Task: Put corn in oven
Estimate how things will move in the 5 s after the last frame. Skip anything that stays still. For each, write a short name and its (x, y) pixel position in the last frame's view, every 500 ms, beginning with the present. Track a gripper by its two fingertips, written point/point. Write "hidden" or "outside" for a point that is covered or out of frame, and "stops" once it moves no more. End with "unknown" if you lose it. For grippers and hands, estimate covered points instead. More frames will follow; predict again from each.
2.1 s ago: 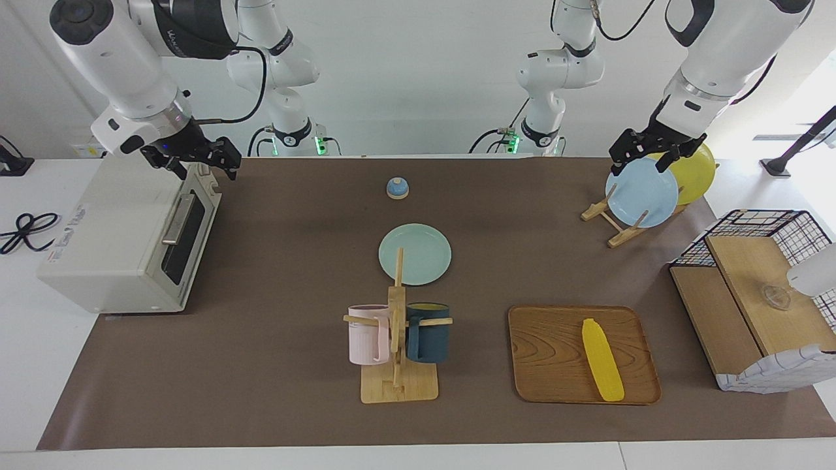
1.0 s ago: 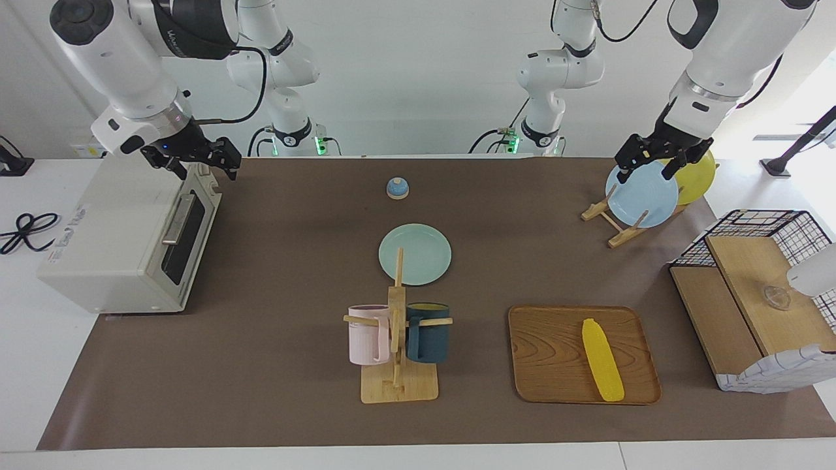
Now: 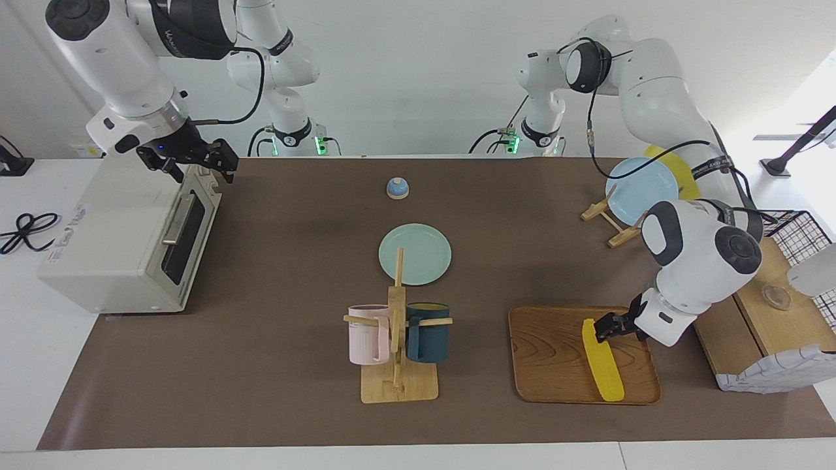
yellow corn cob: (602, 359) (602, 359) (602, 359) (602, 358) (602, 339) (547, 282) (472, 249) (430, 246) (418, 248) stops
glass toaster oven door: (188, 240) (188, 240) (188, 240) (188, 240) (188, 240) (188, 240) (193, 241) (206, 244) (217, 249) (224, 254) (228, 257)
robot's left gripper: (603, 340)/(640, 338) (589, 359)/(627, 357) (587, 366)/(625, 365) (591, 368)/(618, 367) (595, 356)/(617, 354) (541, 284)/(564, 281) (457, 255)/(479, 255) (414, 247)/(434, 249) (404, 255)/(423, 256) (403, 254)/(423, 256) (403, 258)/(437, 261)
robot's right gripper: (182, 178)/(228, 179) (183, 186)/(227, 185) (207, 201)/(216, 200) (195, 212)/(196, 212) (177, 214)/(177, 214) (177, 212)/(177, 212) (193, 215)/(193, 215) (229, 228)/(230, 228) (255, 245)/(255, 245) (264, 254)/(265, 254) (269, 256)/(269, 256)

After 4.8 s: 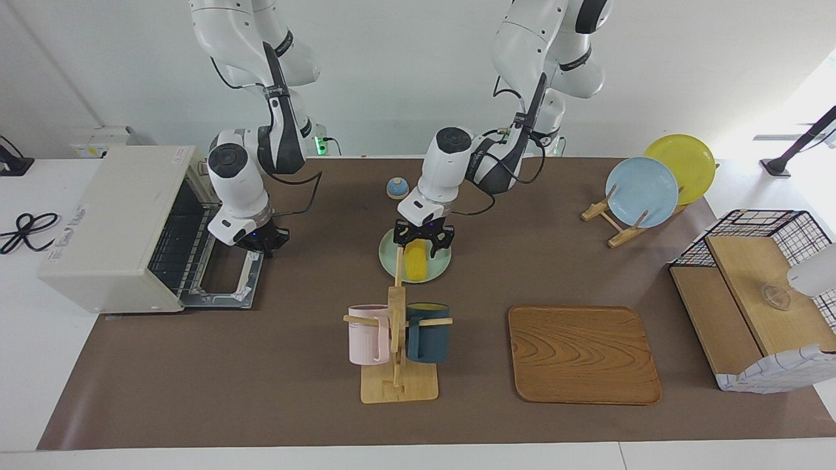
yellow corn cob: (415, 251) (415, 251) (415, 251) (415, 251) (415, 251) (415, 251) (415, 251) (406, 251) (380, 251) (328, 250) (278, 239)
light green plate: (414, 255) (414, 253) (414, 253) (414, 253) (414, 253) (414, 253) (414, 253) (405, 253) (381, 251) (329, 250) (277, 239)
robot's left gripper: (402, 256)/(429, 258) (421, 264)/(456, 264) (484, 270)/(521, 266) (586, 261)/(623, 253) (614, 238)/(653, 233) (621, 213)/(662, 208) (616, 201)/(658, 197) (610, 196)/(651, 192) (610, 194)/(652, 190) (608, 187)/(650, 184) (615, 184)/(658, 181)
robot's right gripper: (268, 256)/(269, 256) (287, 253)/(287, 253) (309, 224)/(323, 224) (369, 201)/(393, 201) (426, 216)/(450, 215) (448, 242)/(463, 240) (444, 245)/(456, 243) (441, 244)/(443, 243) (419, 245)/(420, 245) (366, 252)/(367, 252) (317, 234)/(318, 234)

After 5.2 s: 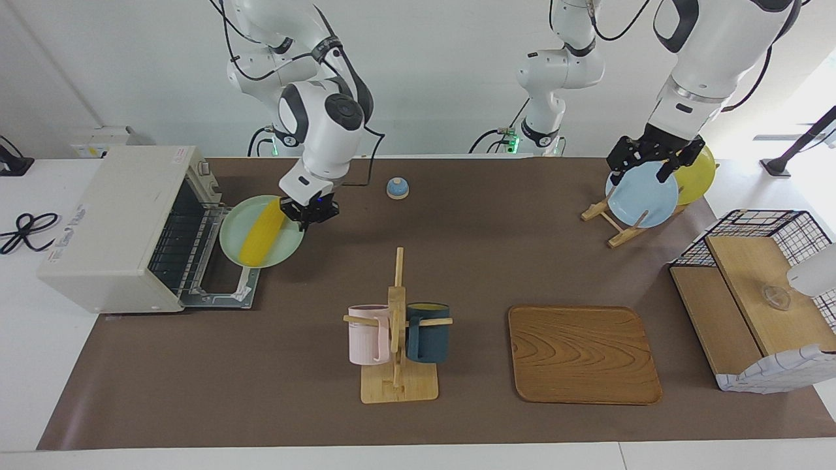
yellow corn cob: (264, 231) (228, 233) (198, 233) (187, 229) (179, 228) stops
light green plate: (261, 231) (228, 232) (200, 232) (190, 230) (182, 229) stops
robot's right gripper: (287, 227)/(288, 227) (249, 225)/(251, 225) (240, 226)/(241, 226) (224, 223)/(225, 223) (214, 224)/(216, 224) (211, 224)/(222, 224) (233, 227)/(245, 227) (289, 232)/(289, 232) (287, 235)/(287, 235) (277, 234)/(277, 234) (277, 232)/(277, 232)

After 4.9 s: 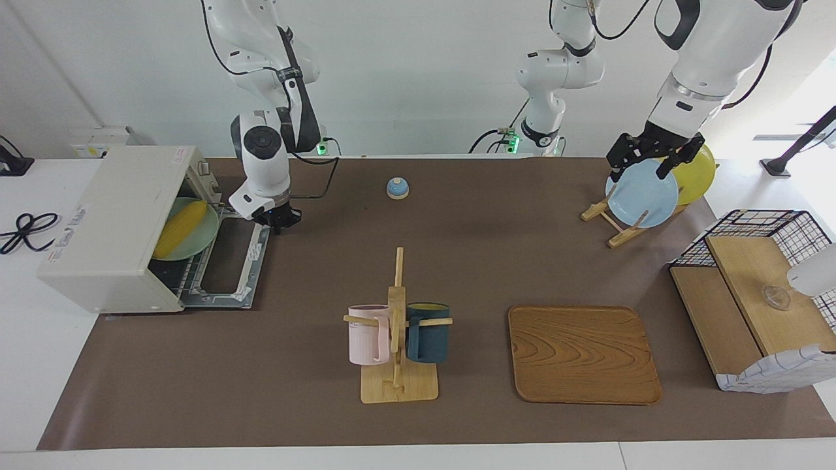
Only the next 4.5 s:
light green plate: (180, 228) (179, 228) (171, 226) (161, 225) hidden hidden hidden hidden hidden hidden
glass toaster oven door: (229, 257) (227, 256) (219, 250) (203, 243) (191, 240) stops
robot's right gripper: (277, 232)/(277, 232) (272, 228)/(272, 228) (258, 220)/(258, 221) (222, 207)/(224, 207) (187, 197)/(192, 196) (184, 188)/(189, 188) (216, 185)/(218, 185) (224, 185)/(244, 182) (205, 183)/(251, 178) (201, 181)/(248, 177)

